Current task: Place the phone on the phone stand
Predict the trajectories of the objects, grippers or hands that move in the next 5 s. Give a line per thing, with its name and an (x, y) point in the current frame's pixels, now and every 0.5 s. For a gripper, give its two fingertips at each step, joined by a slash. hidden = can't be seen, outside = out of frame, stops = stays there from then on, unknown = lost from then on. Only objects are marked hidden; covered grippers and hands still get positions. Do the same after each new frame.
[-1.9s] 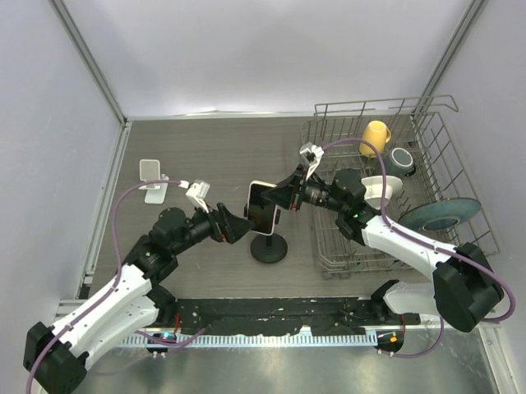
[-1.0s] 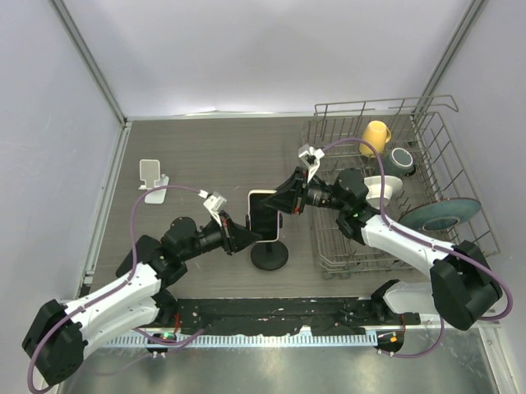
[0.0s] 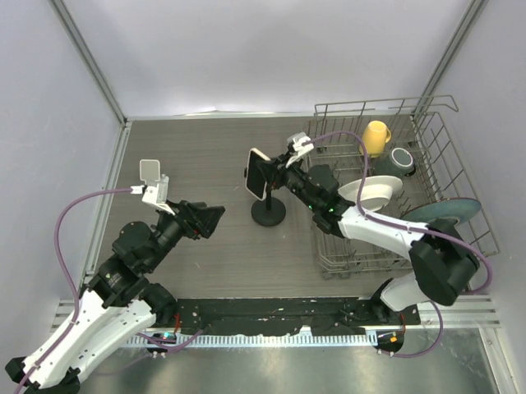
phone in cream case: (257, 174) (262, 139) hidden hidden hidden hidden (265, 114) stops
black round-base phone stand: (267, 201) (268, 167) hidden hidden hidden hidden (275, 145) stops
robot's left gripper: (206, 203)/(224, 206) (200, 198)/(220, 202) (205, 194)/(226, 198) (203, 193)/(225, 196) (182, 197)/(209, 194) (172, 207)/(195, 198) (160, 204)/(176, 200) (162, 201)/(180, 199) (171, 203)/(198, 194) (151, 218)/(158, 191) (154, 211)/(149, 191)
robot's right gripper: (259, 160)/(262, 158) (263, 121)/(267, 121) (262, 105)/(266, 106) (263, 103)/(271, 104) (251, 102)/(276, 101) (243, 85)/(270, 78) (168, 146)/(179, 135) (153, 171)/(167, 160) (196, 137)/(216, 129) (248, 117)/(269, 111) (260, 114)/(281, 107)

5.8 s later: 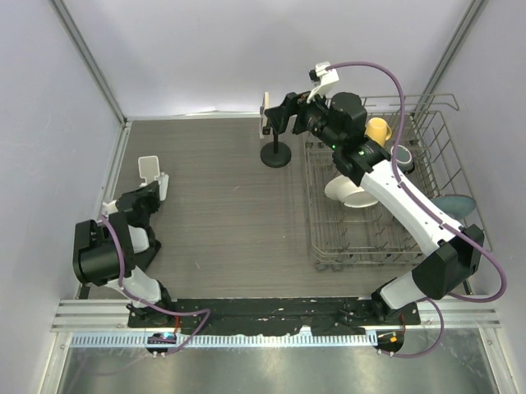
white folding phone stand: (153, 177) (166, 171) (195, 171) (238, 178) (263, 187) (269, 185) stops
robot's left gripper: (155, 186)/(154, 182) (161, 183)/(161, 183) (185, 179)/(185, 178) (227, 186)/(227, 185) (251, 189)/(251, 188) (257, 185)/(257, 185) (259, 185)/(259, 185) (254, 190)/(265, 180) (204, 196)/(221, 183) (120, 276)/(126, 247) (116, 287)/(107, 260)
robot's right gripper: (267, 111)/(288, 104) (267, 111)/(288, 103) (268, 110)/(289, 102) (274, 111)/(295, 103) (290, 106)/(314, 98) (291, 107)/(315, 99) (291, 107)/(314, 99) (290, 107)/(313, 99) (290, 108)/(313, 99) (288, 109)/(310, 101) (287, 110)/(308, 101)

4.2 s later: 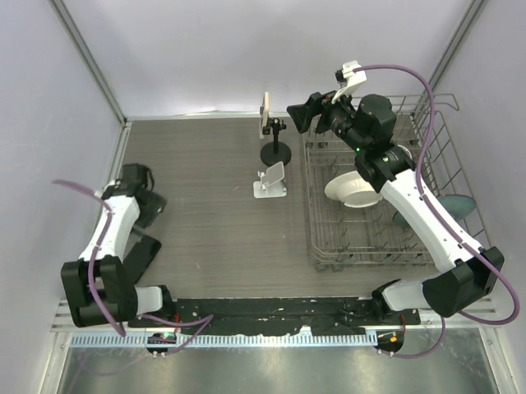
black phone: (139, 259) (139, 259) (139, 259) (145, 254) (161, 245) (179, 243) (184, 242) stops
robot's left gripper: (143, 237)/(159, 213) (113, 286)/(109, 258) (114, 283)/(106, 257) (122, 279)/(117, 257) (154, 267)/(156, 242) (162, 243)/(179, 220) (184, 212)/(210, 222) (177, 221)/(200, 233) (180, 226)/(203, 237) stops

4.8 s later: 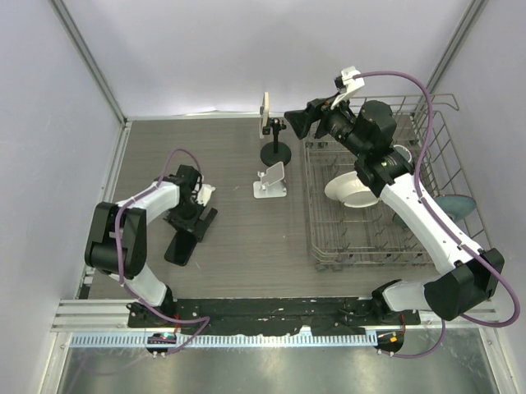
black phone: (184, 242) (183, 242) (182, 241) (182, 241) (182, 241) (182, 241) (187, 237) (194, 226) (199, 218) (205, 217) (211, 218)
robot's left gripper: (179, 229)/(202, 240) (186, 233)/(196, 238) (186, 223)/(205, 233) (176, 228)/(199, 240) (175, 233)/(198, 245) (177, 234)/(196, 243) (183, 231)/(202, 239) (186, 214)/(205, 222) (189, 212)/(208, 220) (196, 206)/(215, 217) (203, 208)/(220, 220)
robot's right gripper: (287, 113)/(308, 103) (287, 113)/(308, 103) (285, 113)/(306, 104) (285, 114)/(305, 104) (286, 112)/(307, 103) (287, 113)/(307, 103) (284, 112)/(304, 104) (275, 106)/(294, 102) (254, 132)/(269, 130) (221, 196)/(234, 191) (220, 202)/(232, 198)

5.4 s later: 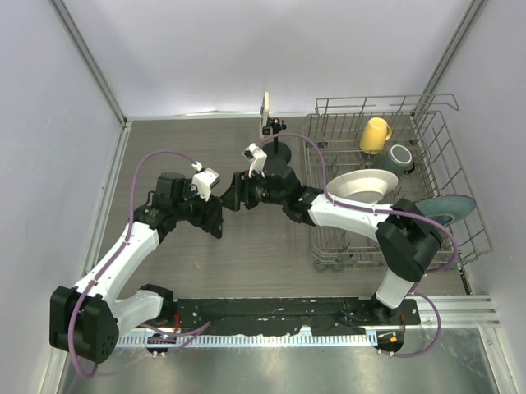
black phone: (212, 218) (213, 219) (216, 219) (235, 203) (272, 170) (280, 159) (277, 166) (275, 172) stops
robot's left gripper: (205, 207)/(222, 220) (207, 208)/(223, 221) (208, 210)/(224, 223) (200, 189)/(225, 202) (181, 188)/(208, 185) (201, 191)/(224, 192) (203, 191)/(226, 193) (207, 192)/(229, 193) stops
robot's right gripper: (218, 203)/(229, 198) (215, 208)/(226, 202) (218, 207)/(219, 206) (237, 201)/(240, 200) (284, 160)/(287, 160) (288, 152)/(291, 153) (284, 159)/(288, 159) stops

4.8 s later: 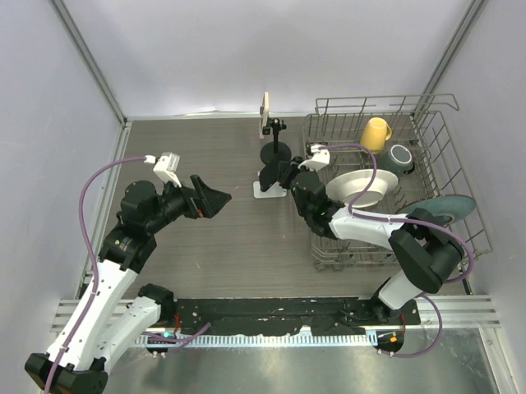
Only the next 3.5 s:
robot's right gripper: (282, 162)/(286, 163) (283, 161)/(286, 162) (283, 160)/(286, 161) (279, 159)/(289, 161) (273, 158)/(291, 161) (277, 152)/(296, 155) (273, 152)/(294, 151) (298, 161)/(324, 157)

